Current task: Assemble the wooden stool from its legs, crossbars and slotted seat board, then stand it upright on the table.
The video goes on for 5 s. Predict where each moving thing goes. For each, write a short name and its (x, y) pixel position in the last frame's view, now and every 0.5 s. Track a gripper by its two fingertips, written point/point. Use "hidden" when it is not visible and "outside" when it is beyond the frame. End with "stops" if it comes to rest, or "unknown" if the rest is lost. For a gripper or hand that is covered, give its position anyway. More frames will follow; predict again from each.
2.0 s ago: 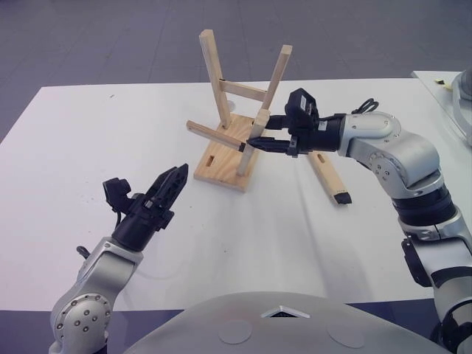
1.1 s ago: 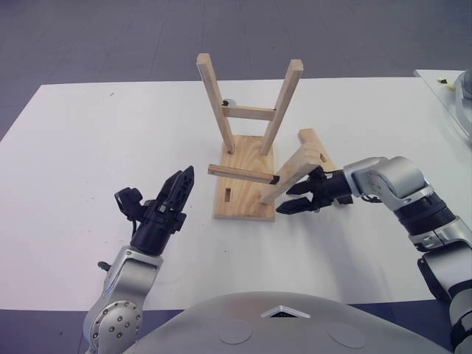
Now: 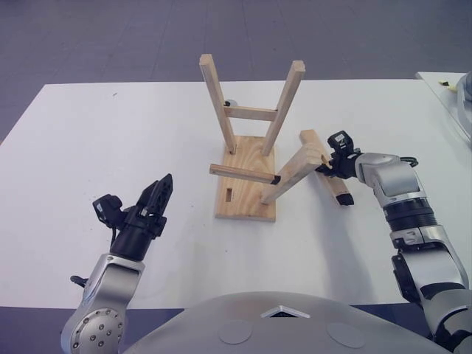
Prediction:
wooden stool leg: (327, 168) (340, 79) (302, 15) (246, 22) (224, 48) (213, 52) (164, 64) (132, 115) (147, 159) (173, 169) (185, 173)
left gripper: (159, 180)/(171, 173) (95, 122)/(109, 114) (75, 44)/(95, 39) (96, 0)/(124, 0) (118, 0)/(146, 0) (134, 0)/(156, 0) (108, 4)/(126, 7) (107, 65)/(119, 79) (136, 125)/(142, 150) (165, 138)/(168, 164) (181, 145)/(181, 171)
right gripper: (315, 170)/(324, 160) (327, 69)/(340, 60) (280, 4)/(291, 0) (215, 4)/(222, 0) (210, 39)/(215, 23) (216, 67)/(218, 41) (213, 43)/(212, 22) (213, 23)/(210, 7) (216, 18)/(214, 3) stops

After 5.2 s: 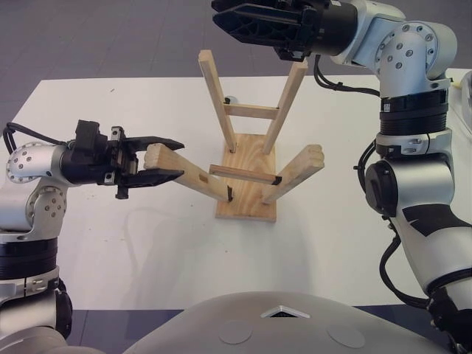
wooden stool: (257, 148) (262, 150) (274, 154) (284, 158) stops
wooden stool leg: (187, 173) (193, 173) (206, 173) (218, 174) (227, 175) (230, 174) (229, 176) (230, 178) (233, 182) stops
left gripper: (184, 146)/(184, 172) (191, 145)/(189, 170) (207, 147)/(203, 171) (221, 148)/(218, 172) (234, 152)/(231, 176) (241, 154)/(239, 177) (240, 165)/(239, 192) (229, 159)/(230, 199) (209, 159)/(221, 200) (198, 160)/(220, 197) (196, 163)/(223, 195)
right gripper: (212, 18)/(211, 4) (207, 18)/(206, 4) (208, 43)/(208, 25) (209, 66)/(212, 45) (210, 63)/(217, 42) (214, 46)/(224, 27) (216, 33)/(227, 18) (224, 20)/(236, 10) (237, 3)/(251, 2) (269, 130)/(265, 103) (262, 138)/(258, 101)

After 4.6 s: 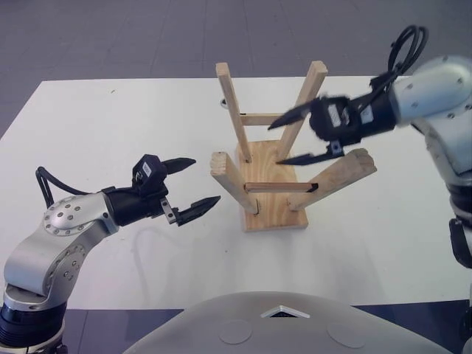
wooden stool: (285, 156) (285, 156) (289, 155) (291, 155) (291, 155) (292, 155) (292, 156) (293, 156) (294, 156) (294, 155) (297, 154)
wooden stool leg: (233, 182) (233, 182) (249, 184) (259, 186) (259, 186) (259, 186) (259, 187) (259, 187) (263, 188) (264, 190) (271, 191)
left gripper: (196, 161)/(221, 196) (195, 163)/(224, 195) (199, 155)/(229, 185) (193, 151)/(227, 178) (176, 154)/(213, 173) (170, 159)/(208, 176) (176, 159)/(213, 175) (176, 155)/(215, 170) (176, 158)/(214, 171) (171, 159)/(210, 171) (161, 157)/(202, 169)
right gripper: (276, 163)/(268, 129) (259, 132)/(256, 94) (307, 152)/(291, 123) (320, 157)/(302, 132) (280, 141)/(276, 113) (275, 116)/(279, 85) (276, 125)/(283, 91) (282, 139)/(292, 97) (293, 136)/(302, 97) (285, 86)/(294, 51) (314, 90)/(304, 67)

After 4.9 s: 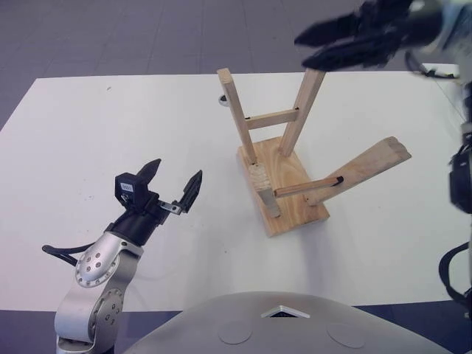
wooden stool: (295, 154) (307, 155) (310, 156) (310, 156) (308, 153) (307, 150) (299, 142) (301, 142) (300, 143) (297, 146) (295, 148)
wooden stool leg: (264, 190) (298, 195) (305, 196) (305, 196) (305, 192) (305, 186) (298, 176) (300, 176) (297, 177) (281, 181) (271, 183)
left gripper: (161, 159)/(201, 170) (163, 153)/(204, 166) (163, 156)/(204, 168) (156, 169)/(197, 180) (154, 174)/(196, 185) (154, 177)/(196, 187) (137, 160)/(182, 165) (71, 91)/(127, 79) (50, 74)/(102, 49) (56, 76)/(107, 52) (58, 80)/(110, 57)
right gripper: (302, 63)/(294, 41) (364, 198)/(343, 175) (374, 186)/(347, 166) (290, 155)/(282, 124) (282, 150)/(282, 120) (293, 151)/(299, 124) (273, 119)/(287, 87) outside (386, 50)/(375, 14) (342, 109)/(330, 83) (341, 146)/(325, 128)

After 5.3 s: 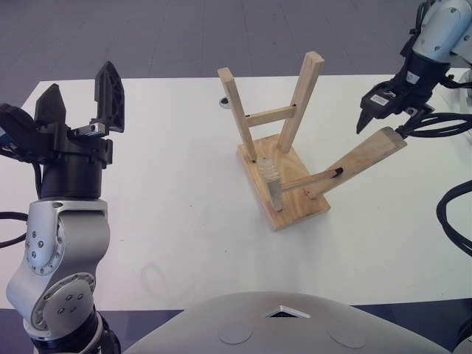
wooden stool leg: (271, 183) (271, 183) (271, 183) (271, 183) (271, 183) (271, 183) (271, 183) (271, 183) (271, 183) (271, 182) (262, 186)
left gripper: (57, 83)/(108, 60) (57, 89)/(108, 66) (58, 89)/(109, 65) (59, 83)/(110, 59) (68, 43)/(122, 19) (227, 76)/(282, 85) (303, 89)/(358, 122) (246, 96)/(292, 136) (220, 132)/(248, 176) (251, 154)/(268, 199) (251, 162)/(264, 193)
right gripper: (380, 148)/(357, 133) (351, 149)/(333, 131) (334, 145)/(322, 127) (324, 143)/(315, 125) outside outside (311, 67)/(318, 63) (311, 72)/(318, 67) (308, 74)/(315, 71) (303, 76)/(311, 72) (300, 77)/(307, 73)

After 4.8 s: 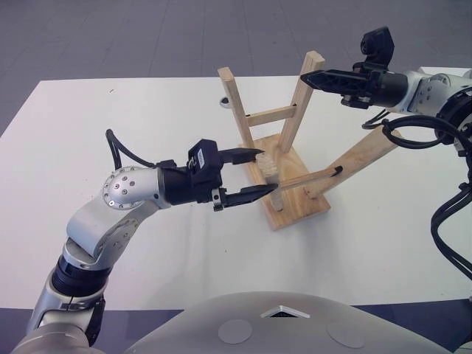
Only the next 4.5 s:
wooden stool: (294, 148) (287, 145) (251, 140) (235, 141) (237, 145) stops
wooden stool leg: (270, 181) (249, 195) (217, 181) (201, 175) (201, 181) stops
left gripper: (265, 151)/(279, 185) (232, 179)/(242, 205) (200, 165)/(210, 189) (190, 165)/(202, 189) (165, 171)/(184, 200) (138, 104)/(176, 127) (165, 6)/(221, 12) (195, 45)/(238, 77) (212, 102)/(244, 144) (185, 111)/(213, 147)
right gripper: (300, 77)/(308, 73) (300, 77)/(307, 73) (300, 77)/(307, 73) (298, 72)/(306, 69) (293, 65)/(303, 61) (279, 69)/(284, 63) (265, 74)/(256, 63) (286, 19)/(271, 12) (292, 20)/(281, 10) (243, 83)/(231, 63)

